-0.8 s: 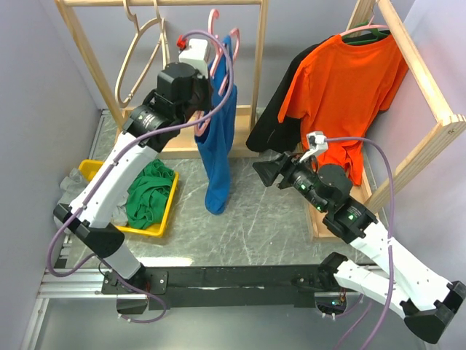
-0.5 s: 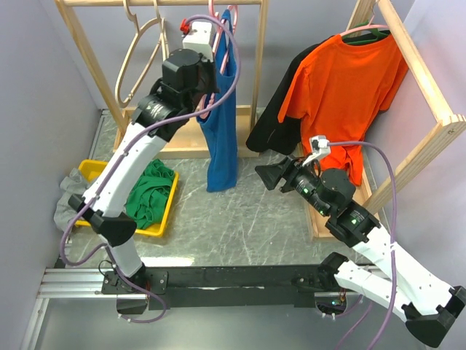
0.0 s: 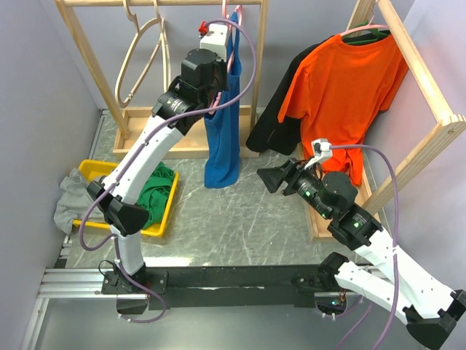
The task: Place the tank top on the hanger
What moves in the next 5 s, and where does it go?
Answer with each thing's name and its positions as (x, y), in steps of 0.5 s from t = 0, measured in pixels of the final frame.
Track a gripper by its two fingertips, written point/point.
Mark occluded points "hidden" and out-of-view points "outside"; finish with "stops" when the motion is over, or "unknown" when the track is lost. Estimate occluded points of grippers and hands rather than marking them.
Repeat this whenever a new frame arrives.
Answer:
blue tank top: (224, 105) (228, 99) (229, 98) (231, 98) (232, 99) (232, 100) (232, 100) (232, 101) (227, 104) stops
pink plastic hanger: (226, 54) (228, 49) (232, 49) (235, 50) (235, 50) (234, 50) (234, 50) (233, 50) (224, 53) stops
robot's left gripper: (221, 68)/(222, 68) (225, 60)/(226, 60) (225, 59)/(226, 59) (230, 62)/(230, 62) (228, 62)/(229, 62) (228, 62)/(228, 62) (228, 63)/(229, 63) (227, 63)/(232, 62) (209, 61)/(233, 60) (209, 106)/(235, 112) (207, 193)/(230, 197)
robot's right gripper: (259, 169)/(274, 167) (259, 171)/(274, 169) (258, 171)/(274, 169) (258, 172)/(273, 170) (258, 172)/(273, 170) (258, 172)/(272, 170) (257, 173)/(272, 171) (256, 173)/(271, 171) (255, 174)/(270, 172) (258, 173)/(277, 171) (267, 181)/(286, 183)

